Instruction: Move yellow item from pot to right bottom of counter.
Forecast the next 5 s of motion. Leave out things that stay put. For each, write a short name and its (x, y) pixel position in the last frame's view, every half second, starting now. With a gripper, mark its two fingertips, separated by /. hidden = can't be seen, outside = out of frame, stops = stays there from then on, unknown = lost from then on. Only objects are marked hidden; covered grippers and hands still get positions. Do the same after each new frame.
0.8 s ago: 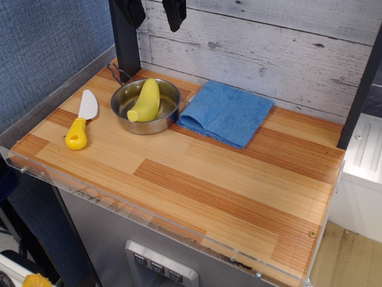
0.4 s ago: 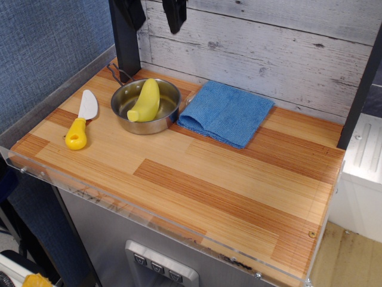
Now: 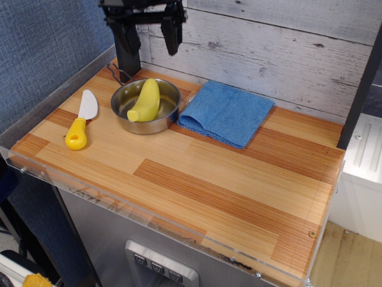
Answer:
yellow toy banana: (146, 102) (146, 102) (146, 102) (145, 102) (144, 102) (143, 102) (142, 102) (139, 65) (170, 36) (216, 37) (245, 94)
black robot gripper: (134, 54)/(173, 55) (130, 76)/(169, 76) (125, 94)/(162, 96) (127, 99)/(160, 102) (129, 104)/(157, 107) (130, 108)/(155, 111) (131, 107)/(156, 109) (127, 69)/(155, 72) (159, 36)/(186, 43) (206, 36)/(232, 47) (235, 91)/(260, 108)

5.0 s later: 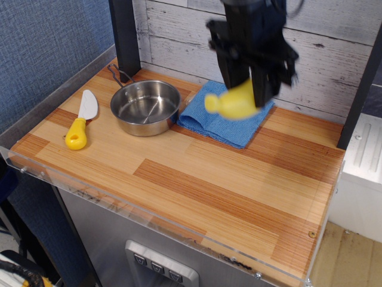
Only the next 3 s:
yellow toy banana: (245, 94) (251, 152) (252, 177) (254, 201) (254, 205) stops
black robot gripper: (235, 91)/(260, 108) (242, 149)/(266, 170) (242, 174)/(266, 196) (243, 199)/(266, 223) (239, 190)/(267, 219) (236, 163)/(270, 198) (236, 127)/(271, 160)

